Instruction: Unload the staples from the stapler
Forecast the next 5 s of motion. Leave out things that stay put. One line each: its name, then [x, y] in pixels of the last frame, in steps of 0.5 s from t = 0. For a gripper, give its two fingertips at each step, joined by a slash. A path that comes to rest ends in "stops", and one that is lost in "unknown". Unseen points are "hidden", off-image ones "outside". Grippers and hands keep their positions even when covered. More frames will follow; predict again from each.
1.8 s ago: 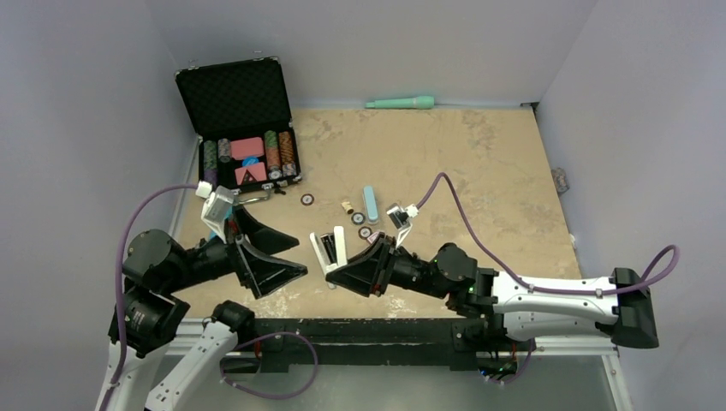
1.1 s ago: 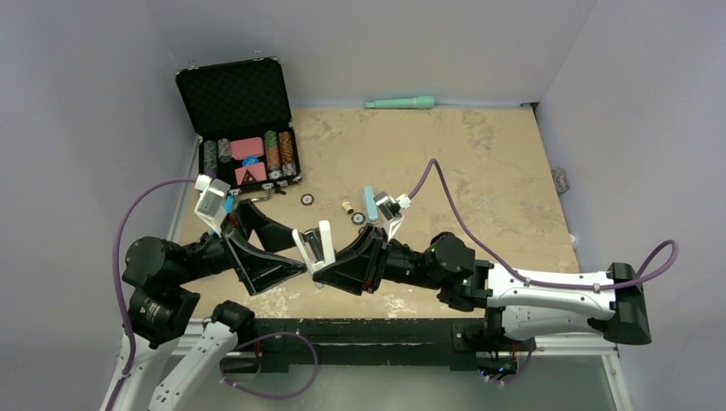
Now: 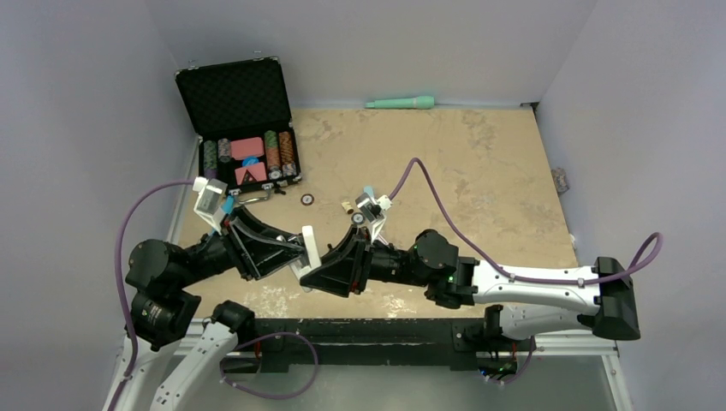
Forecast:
white stapler: [304, 257] [303, 260] [304, 266] [309, 277] [317, 280] [306, 269] [304, 275] [305, 278] stops
robot's left gripper: [305, 239]/[305, 246] [301, 243]/[304, 249] [299, 250]/[305, 253] [304, 267]/[313, 266] [315, 268]/[324, 268] [302, 255]/[312, 256] [304, 261]/[313, 263] stops
robot's right gripper: [301, 279]/[302, 272] [304, 282]/[307, 267] [337, 284]/[344, 278] [346, 282]/[352, 282] [335, 270]/[335, 270] [332, 271]/[332, 271] [320, 245]/[320, 245] [319, 263]/[319, 263] [326, 258]/[342, 259] [334, 278]/[344, 272] [308, 289]/[312, 276]

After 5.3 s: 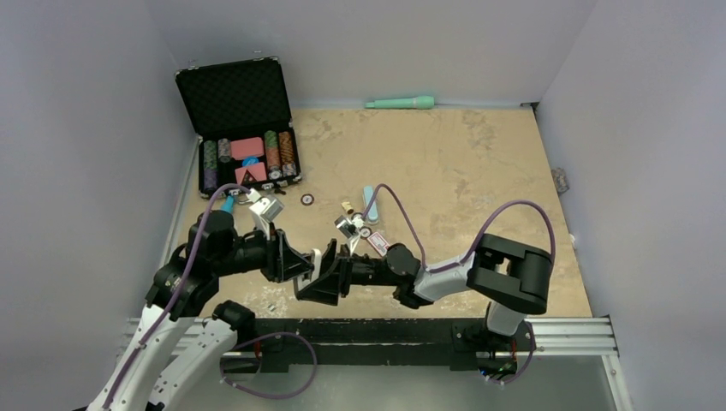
white stapler: [307, 276] [307, 277] [305, 279] [307, 276] [316, 268] [331, 238] hidden hidden hidden [390, 200] [390, 200]
robot's left gripper: [307, 259]/[313, 264] [308, 261]/[314, 266] [302, 255]/[318, 267] [293, 247]/[316, 259] [276, 243]/[304, 251] stops
robot's right gripper: [297, 295]/[295, 281] [293, 295]/[292, 287] [293, 298]/[292, 292] [294, 294]/[296, 290] [306, 283]/[312, 280] [341, 232]/[349, 230] [377, 206]/[387, 205] [391, 202]/[400, 201] [387, 210]/[395, 209] [388, 210]/[396, 209] [383, 209]/[403, 207]

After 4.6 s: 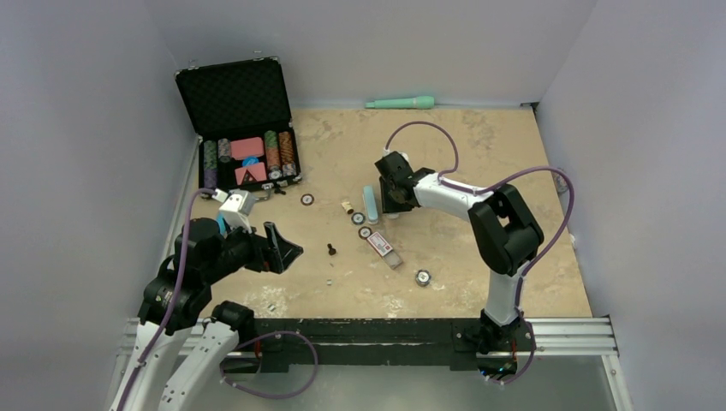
robot's left gripper: [274, 242]/[301, 248] [274, 241]/[301, 248] [274, 241]/[301, 248] [264, 239]/[294, 243] [251, 241]/[283, 241] [241, 246]/[274, 244] [225, 261]/[258, 253] [207, 256]/[238, 242] [172, 269]/[199, 249] [167, 276]/[192, 254] [167, 275]/[191, 254]
robot's right gripper: [388, 210]/[396, 209] [383, 208]/[403, 206] [385, 189]/[407, 187] [333, 224]/[353, 217] [296, 279]/[313, 269] [271, 300]/[285, 292] [256, 308]/[270, 300] [269, 286]/[284, 279] [260, 306]/[273, 300] [257, 311]/[263, 308] [257, 313]/[261, 310]

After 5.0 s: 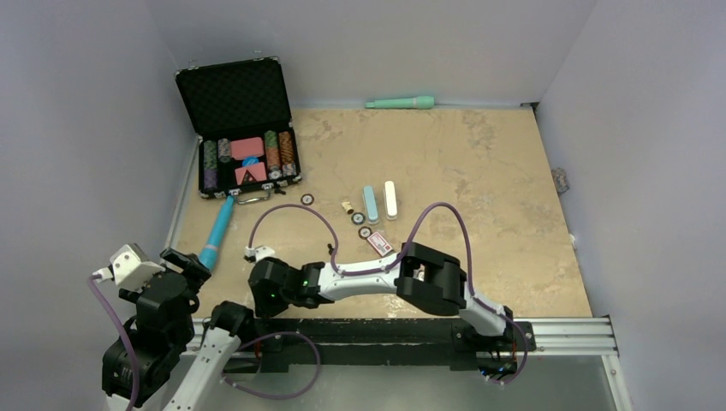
robot's right gripper: [257, 313]/[261, 310] [260, 315]/[264, 312] [277, 304]/[280, 302] [293, 296]/[297, 294] [287, 303]/[297, 299] [288, 293]/[303, 287] [294, 288]/[307, 281] [292, 287]/[300, 282] stops

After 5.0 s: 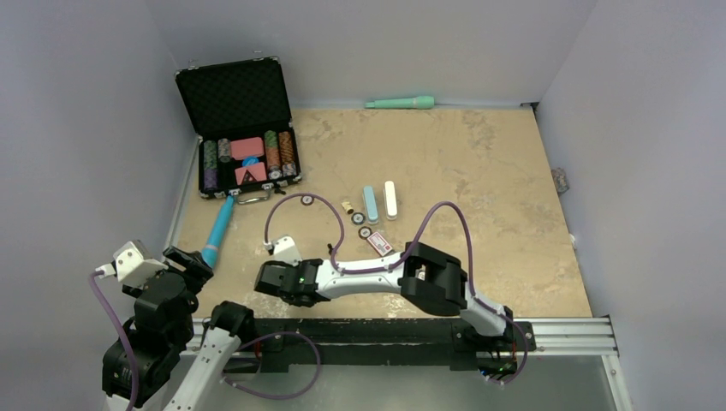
robot's left gripper: [172, 271]/[196, 252] [171, 272]/[200, 249] [182, 264]/[218, 244] [192, 257]/[229, 240] stops
robot's right gripper: [296, 290]/[300, 288] [295, 278]/[299, 276] [341, 263]/[344, 262] [386, 246]/[390, 246] [389, 251]/[393, 250] [390, 253]/[394, 252] [390, 253]/[395, 253] [387, 250]/[394, 249] [351, 257]/[364, 254] [330, 275]/[341, 270] [326, 279]/[337, 274]

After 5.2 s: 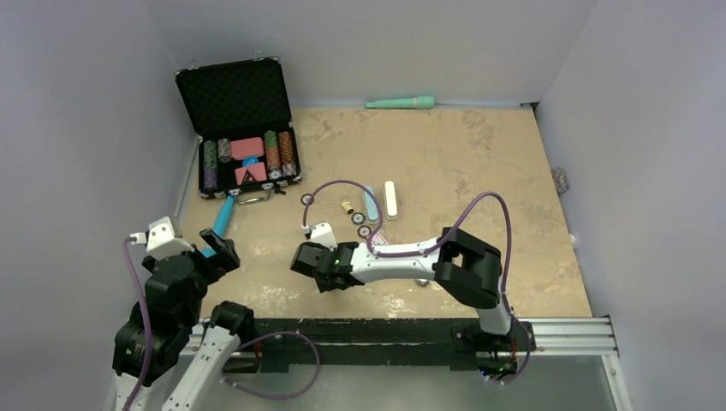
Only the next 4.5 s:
robot's right gripper: [326, 280]/[336, 275] [324, 280]/[333, 276] [326, 279]/[331, 276] [326, 278]/[330, 276] [327, 278]/[330, 276] [326, 270]/[329, 269] [358, 256]/[362, 255] [387, 243]/[391, 243] stops

